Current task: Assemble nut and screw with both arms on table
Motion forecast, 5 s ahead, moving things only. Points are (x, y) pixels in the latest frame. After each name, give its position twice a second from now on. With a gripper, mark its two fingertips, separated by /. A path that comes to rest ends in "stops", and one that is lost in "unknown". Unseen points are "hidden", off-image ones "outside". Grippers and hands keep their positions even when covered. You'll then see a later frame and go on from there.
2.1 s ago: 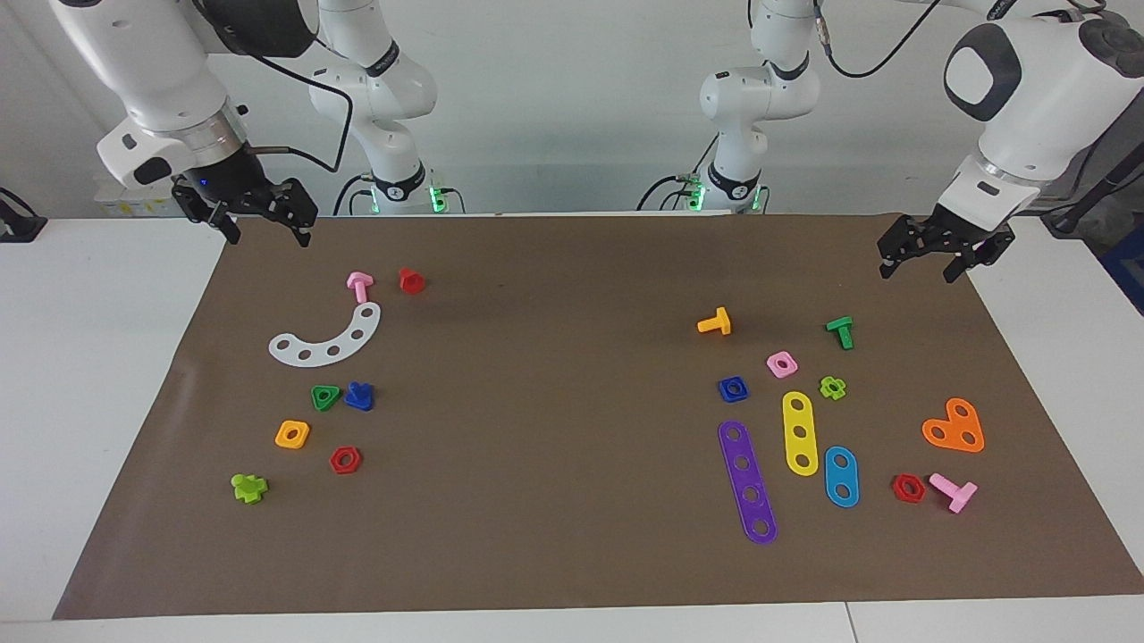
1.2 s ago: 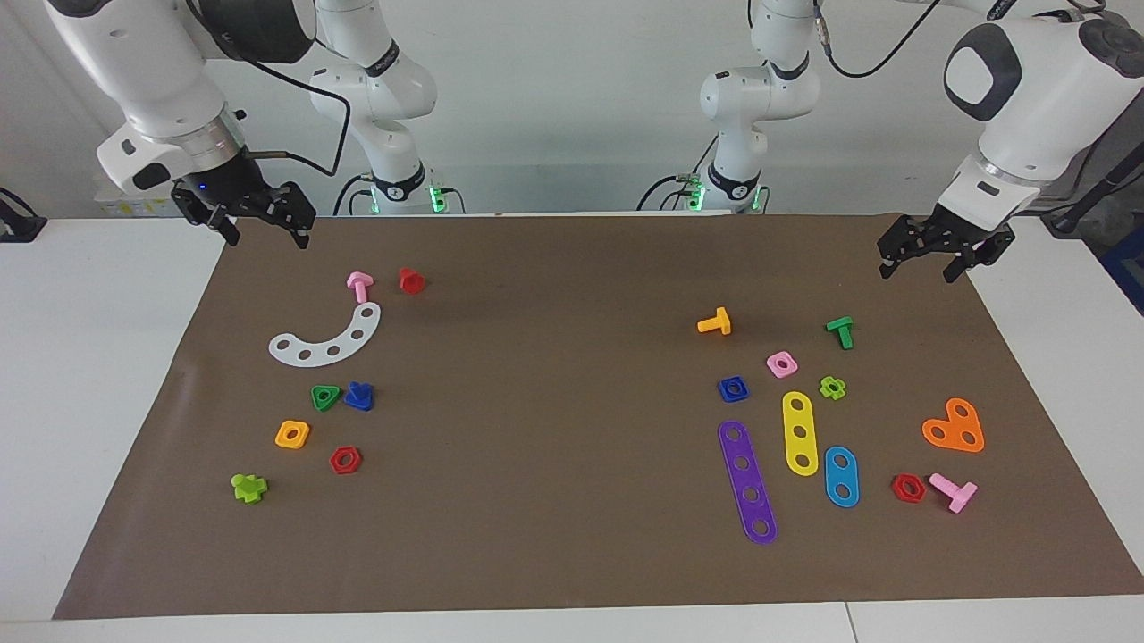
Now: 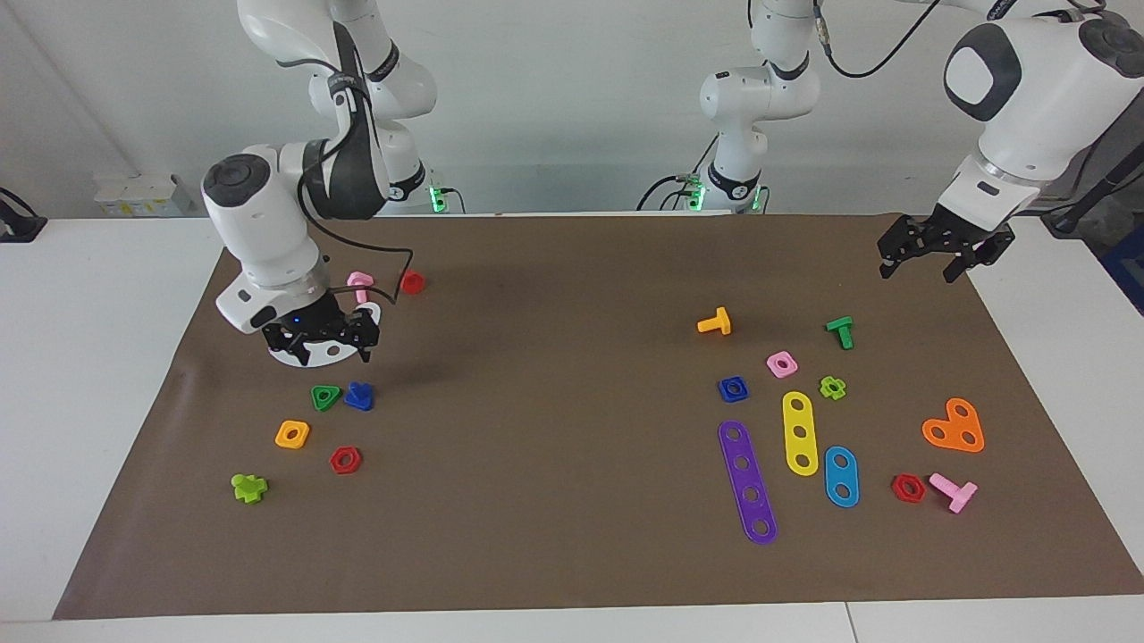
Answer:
blue screw with triangular head: (357, 397) (357, 397) (357, 397) (359, 397) (358, 395) (429, 365) (526, 356) (577, 376) (594, 389) stops
robot's left gripper: (889, 273)/(948, 276) (889, 273)/(948, 276) (889, 273)/(948, 276) (889, 273)/(948, 276) (889, 273)/(948, 276) (889, 273)/(948, 276) (889, 273)/(948, 276) (882, 272)/(942, 276) (873, 275)/(932, 279) (821, 306)/(878, 307) (772, 361)/(822, 357)
robot's right gripper: (311, 368)/(367, 364) (331, 396)/(374, 389) (341, 398)/(370, 392) (347, 396)/(368, 392) (350, 395)/(361, 393) (412, 360)/(424, 359) (541, 354)/(553, 354) (576, 373)/(587, 373) (587, 387)/(601, 387) (514, 362)/(569, 369) (370, 327)/(429, 338)

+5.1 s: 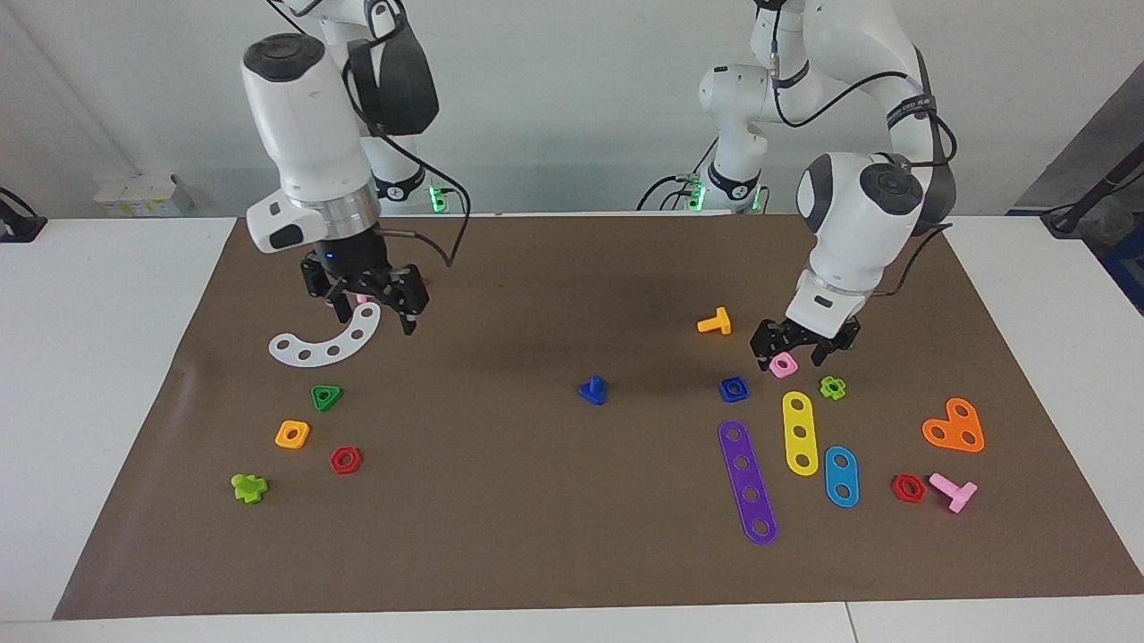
blue square nut: (733, 388) (733, 388) (733, 388) (736, 388) (735, 389) (672, 378) (627, 375) (609, 371) (598, 368) stops
robot's left gripper: (766, 366)/(815, 361) (726, 397)/(767, 390) (719, 396)/(754, 390) (723, 389)/(745, 385) (722, 392)/(745, 389) (659, 381)/(683, 378) (603, 376)/(628, 372) (588, 369)/(612, 366) stops
robot's right gripper: (348, 319)/(408, 330) (247, 256)/(310, 264) (244, 236)/(307, 241) stops

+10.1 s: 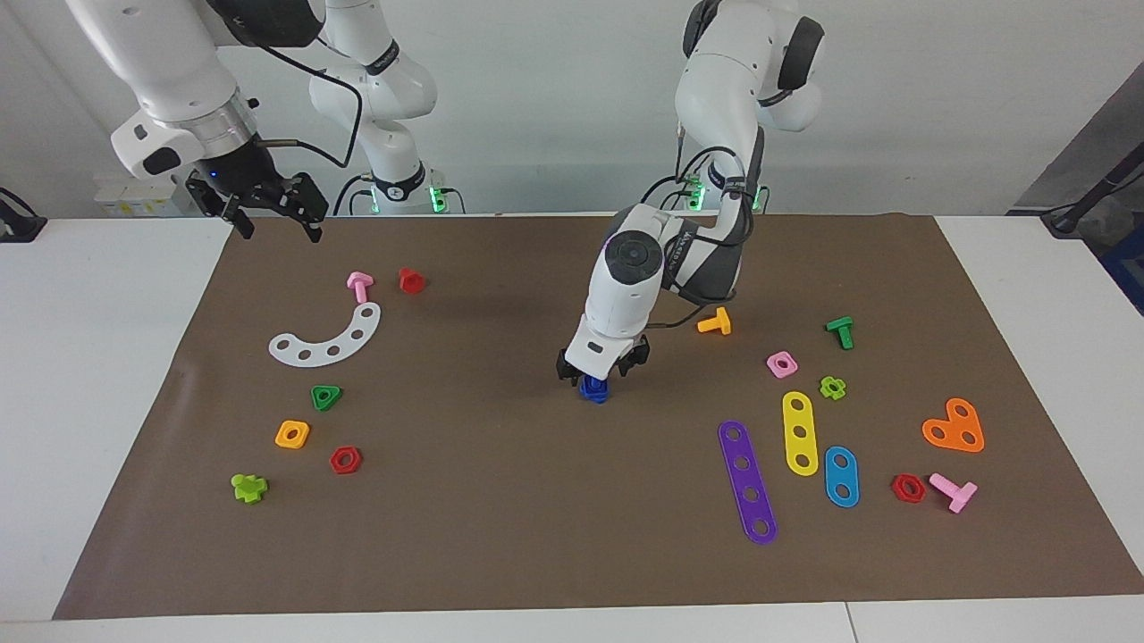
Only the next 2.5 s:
robot's left gripper: (575, 380)/(621, 371) (702, 377)/(752, 362) (846, 309)/(904, 305) (856, 258)/(913, 258) (859, 265)/(916, 265) (867, 265)/(927, 263)

